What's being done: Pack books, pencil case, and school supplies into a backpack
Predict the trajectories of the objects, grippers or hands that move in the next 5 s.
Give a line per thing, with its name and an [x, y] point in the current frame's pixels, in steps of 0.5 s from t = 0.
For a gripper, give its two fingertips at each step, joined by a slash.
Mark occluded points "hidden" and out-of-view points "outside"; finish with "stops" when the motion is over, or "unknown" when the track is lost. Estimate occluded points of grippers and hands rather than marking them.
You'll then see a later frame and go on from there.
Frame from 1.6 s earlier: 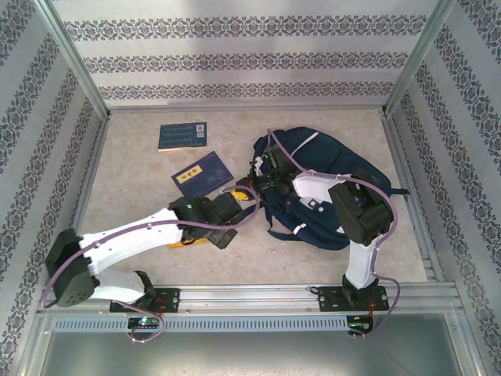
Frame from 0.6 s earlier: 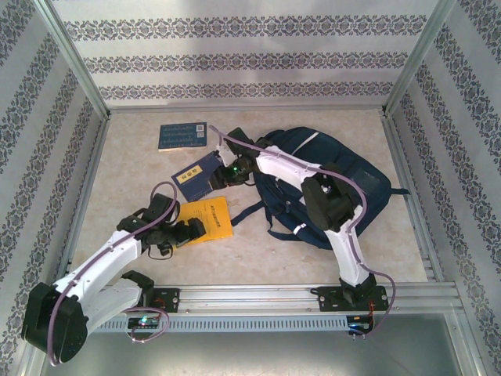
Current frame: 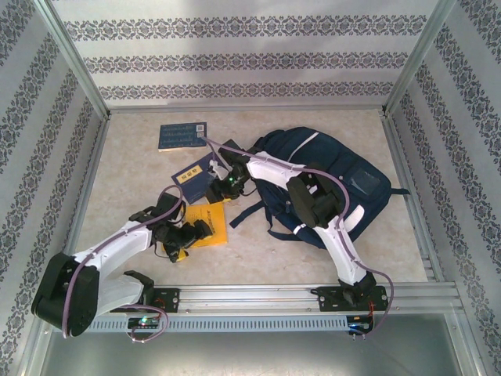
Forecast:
yellow book: [196, 226] [193, 227] [190, 228] [198, 208] [202, 194] [200, 193] [194, 196] [196, 186] [203, 168] [211, 159] [217, 160]
navy book with yellow label: [202, 177] [202, 177] [202, 177] [210, 167] [219, 157] [222, 154] [222, 154] [222, 154] [222, 154] hidden hidden
left gripper: [205, 227]/[181, 258] [205, 227]/[180, 257] [205, 226]/[180, 257] [194, 212]/[172, 242] [191, 203]/[178, 236] [187, 199]/[180, 229] [179, 198]/[178, 220] [182, 183]/[182, 195] [189, 163]/[189, 168] [194, 156]/[194, 161] [197, 160]/[194, 171]
right gripper: [208, 201]/[225, 201] [207, 208]/[222, 210] [206, 216]/[219, 218] [213, 199]/[225, 202] [215, 187]/[226, 192] [214, 188]/[225, 196] [211, 193]/[224, 205] [210, 186]/[223, 201] [211, 167]/[221, 179] [214, 154]/[219, 160] [218, 155]/[221, 159]

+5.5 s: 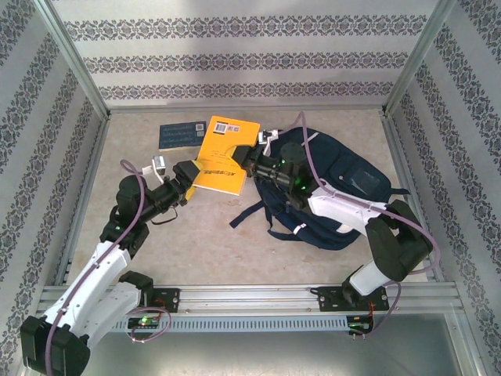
yellow book: [226, 155] [223, 150] [220, 145] [215, 146] [207, 155] [200, 164] [198, 168] [197, 172] [194, 171] [198, 165] [212, 160]
navy backpack: [321, 186] [321, 186] [321, 186] [321, 186] [321, 186] [321, 186] [319, 186] [318, 186] [306, 184] [283, 180] [278, 177]
left gripper: [201, 164]/[193, 190] [204, 157]/[198, 176] [206, 150]/[204, 160] [205, 149]/[205, 155] [199, 157]/[199, 162] [193, 164]/[194, 169] [195, 170]/[195, 175] [195, 176]/[195, 181] [193, 171]/[192, 176] [195, 162]/[194, 167] [209, 155]/[208, 160]
right gripper: [226, 150]/[228, 154] [223, 146]/[225, 150] [220, 141]/[222, 144] [229, 140]/[231, 145] [254, 144]/[258, 152] [278, 149]/[283, 159] [281, 151]/[288, 161] [283, 153]/[292, 161] [277, 148]/[280, 152] [270, 145]/[271, 149] [275, 141]/[276, 145]

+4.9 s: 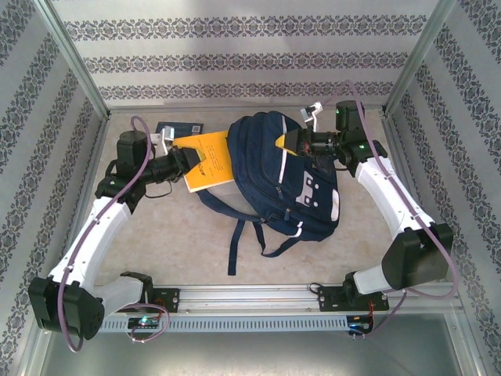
yellow book: [212, 160] hidden hidden hidden [271, 187] [273, 189] [279, 188] hidden hidden hidden hidden
navy backpack: [277, 177] [280, 176] [283, 176] [285, 175] [285, 173] [284, 173] [297, 174] [325, 183] stops
left gripper: [205, 154]/[204, 159] [222, 159]/[222, 163] [239, 163]/[239, 168] [253, 166]/[253, 173] [255, 159]/[253, 177] [247, 152]/[246, 168] [223, 140]/[220, 152] [208, 148]/[199, 163] [190, 155]/[179, 173] [191, 154]/[178, 176] [192, 154]/[176, 179]
right gripper: [276, 141]/[276, 145] [274, 141]/[275, 145] [273, 141]/[274, 145] [273, 141]/[274, 144] [278, 139]/[279, 143] [284, 140]/[284, 144] [299, 141]/[301, 146] [294, 140]/[299, 149] [246, 135]/[251, 145] [234, 138]/[243, 147] [222, 141]/[234, 149]

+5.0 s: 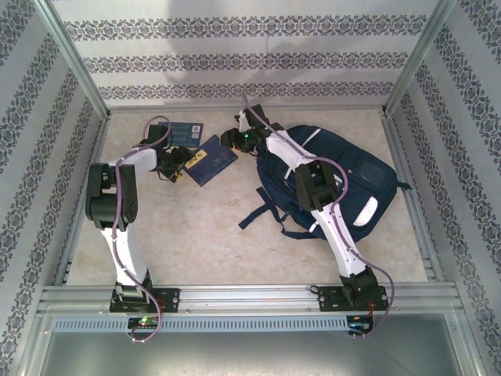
navy book with yellow label: [208, 161] [205, 178] [202, 196] [201, 201] [201, 203] [200, 206] [198, 209] [195, 212] [198, 204] [204, 191] [197, 184]
left gripper: [192, 154]/[176, 179] [188, 153]/[169, 180] [183, 153]/[161, 181] [185, 169]/[165, 197] [188, 190]/[171, 216] [191, 201]/[174, 227] [192, 202]/[174, 228] [191, 199]/[174, 225] [191, 197]/[175, 224] [192, 198]/[179, 226] [187, 184]/[178, 210]
right gripper: [222, 141]/[234, 149] [221, 169]/[230, 176] [221, 197]/[226, 204] [217, 198]/[224, 204] [212, 192]/[223, 197] [208, 192]/[221, 196] [204, 200]/[218, 204] [201, 205]/[214, 208] [203, 198]/[214, 201] [208, 184]/[217, 188] [206, 179]/[213, 183]

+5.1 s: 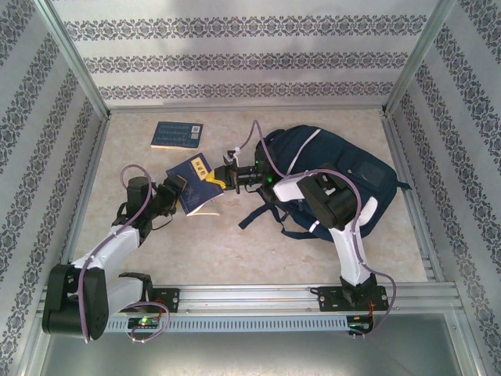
navy book with yellow label: [195, 183] [194, 182] [197, 173] [201, 164] [207, 162] [212, 163] [226, 147] [232, 130] [224, 133] [220, 135] [210, 142]
left gripper: [186, 180]/[178, 206] [184, 177]/[179, 191] [188, 167]/[185, 177] [192, 156]/[190, 162] [198, 153]/[197, 157] [202, 153]/[200, 158] [202, 153]/[200, 164] [204, 150]/[202, 164] [206, 146]/[205, 158] [209, 146]/[208, 152] [202, 153]/[201, 158]
right gripper: [205, 179]/[211, 183] [207, 179]/[212, 183] [219, 171]/[223, 175] [231, 162]/[233, 167] [224, 159]/[230, 164] [219, 157]/[222, 162] [233, 142]/[234, 147] [240, 128]/[242, 132] [232, 131]/[234, 135] [228, 133]/[230, 139] [253, 133]/[252, 144]

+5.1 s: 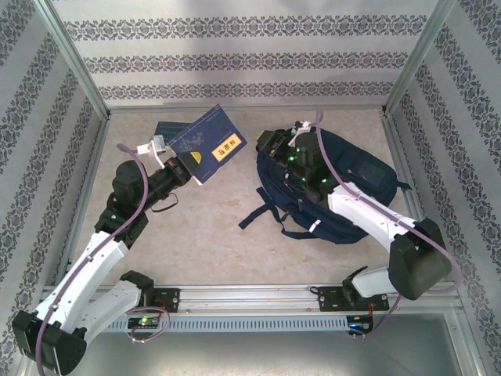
yellow book: hidden hidden hidden hidden [268, 204] [261, 201] [256, 199] [251, 196] [248, 194] [250, 189] [252, 186]
navy book with yellow label: [207, 144] [206, 167] [205, 168] [201, 171] [195, 172] [208, 174] hidden hidden hidden hidden hidden
navy backpack: [325, 183] [325, 183] [325, 183] [306, 182] [283, 180] [268, 177] [263, 176] [260, 175] [257, 174] [263, 172] [269, 172]
left gripper: [200, 155]/[200, 160] [199, 175]/[198, 179] [198, 175]/[197, 180] [195, 175]/[194, 180] [189, 175]/[188, 179] [202, 175]/[201, 180] [217, 172]/[216, 179] [230, 168]/[229, 178] [240, 163]/[239, 177] [212, 155]/[210, 169] [193, 146]/[188, 160]
right gripper: [260, 133]/[258, 146] [291, 144]/[297, 156] [290, 149]/[297, 158] [271, 149]/[273, 154] [260, 149]/[261, 154] [255, 147]/[257, 151] [256, 143]/[257, 147] [257, 140]/[258, 144] [259, 137]/[260, 141] [266, 139]/[267, 143] [271, 142]/[272, 146]

